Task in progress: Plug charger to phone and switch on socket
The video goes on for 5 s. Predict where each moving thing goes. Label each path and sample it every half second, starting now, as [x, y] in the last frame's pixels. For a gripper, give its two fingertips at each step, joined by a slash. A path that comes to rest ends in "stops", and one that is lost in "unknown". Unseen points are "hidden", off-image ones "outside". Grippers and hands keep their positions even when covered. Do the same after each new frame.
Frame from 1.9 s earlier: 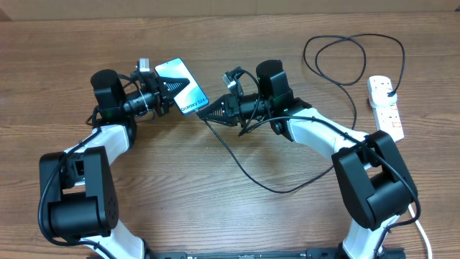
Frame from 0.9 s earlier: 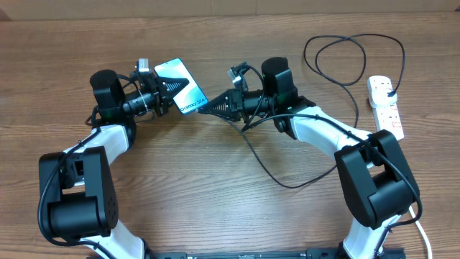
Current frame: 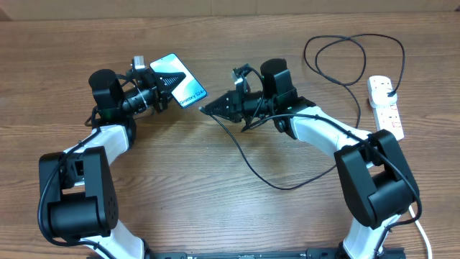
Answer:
blue-screen Galaxy smartphone: [178, 81] [175, 83] [175, 86] [171, 86] [167, 87] [163, 87] [163, 87] [164, 88] [170, 86] [183, 82] [191, 80]
black charger cable plug: [205, 111] [222, 119] [236, 122] [230, 127] [228, 130] [229, 130] [228, 130] [229, 130] [227, 128] [222, 124] [217, 119]
robot's left gripper: [184, 76]/[184, 76] [181, 79]/[181, 78] [181, 82]/[181, 81] [180, 82]/[180, 81] [169, 83]/[169, 83] [169, 83]/[169, 83] [169, 83]/[169, 83] [169, 83]/[169, 83] [171, 80]/[171, 80] [194, 76]/[194, 76] [197, 75]/[197, 75]
robot's right gripper: [208, 109]/[208, 109] [225, 117]/[225, 117] [235, 122]/[254, 124] [233, 127]/[253, 120] [230, 127]/[244, 118] [232, 129]/[242, 122] [237, 127]/[237, 126] [237, 136]/[238, 136] [228, 121]/[228, 121] [221, 129]/[221, 129] [219, 122]/[219, 122]

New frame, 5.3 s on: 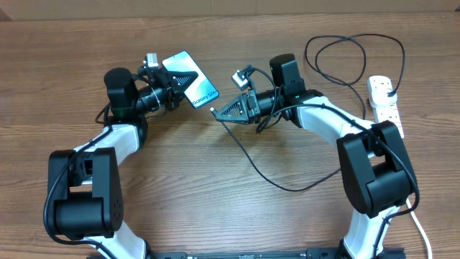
robot's right gripper: [217, 117]/[217, 117] [217, 115]/[217, 115] [217, 113]/[217, 113] [216, 112]/[216, 112] [216, 111]/[216, 111] [216, 110]/[216, 110] [216, 110]/[216, 110] [216, 110]/[216, 110] [216, 110]/[216, 110] [217, 109]/[217, 109] [220, 106]/[220, 106]

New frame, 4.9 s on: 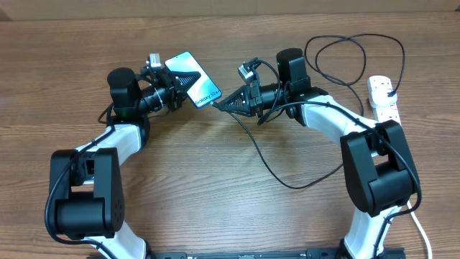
blue-screen Galaxy smartphone: [193, 79] [192, 79] [192, 76] [192, 74] [191, 73] [186, 74] [184, 75] [186, 75] stops
robot's left gripper: [200, 75]/[200, 75] [199, 75]/[199, 74] [197, 72]/[197, 72] [197, 71]/[197, 71] [202, 69]/[202, 69] [187, 70]/[187, 70] [192, 71]/[192, 70] stops

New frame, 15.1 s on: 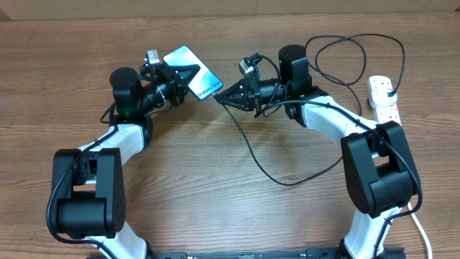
blue-screen Galaxy smartphone: [193, 73] [194, 72] [195, 71] [196, 72] [196, 78] [192, 82] [188, 87] [170, 88] [159, 87] stops
black charger cable plug: [217, 98] [217, 98] [217, 97] [218, 99] [228, 102] [219, 112] [215, 119] stops
robot's left gripper: [200, 69]/[200, 68] [200, 68]/[200, 67] [202, 67]/[202, 67] [204, 68]/[204, 67] [205, 75]/[205, 75] [211, 85]/[211, 85] [192, 82]/[192, 82] [178, 84]/[178, 83] [165, 83]/[165, 83] stops
robot's right gripper: [218, 99]/[218, 99] [218, 98]/[218, 98] [218, 97]/[218, 97] [218, 98]/[218, 98] [226, 98]/[226, 98] [230, 95]/[230, 95] [239, 115]/[251, 122] [225, 128]/[245, 120] [217, 128]/[235, 116] [216, 129]/[228, 121] [213, 125]/[222, 119]

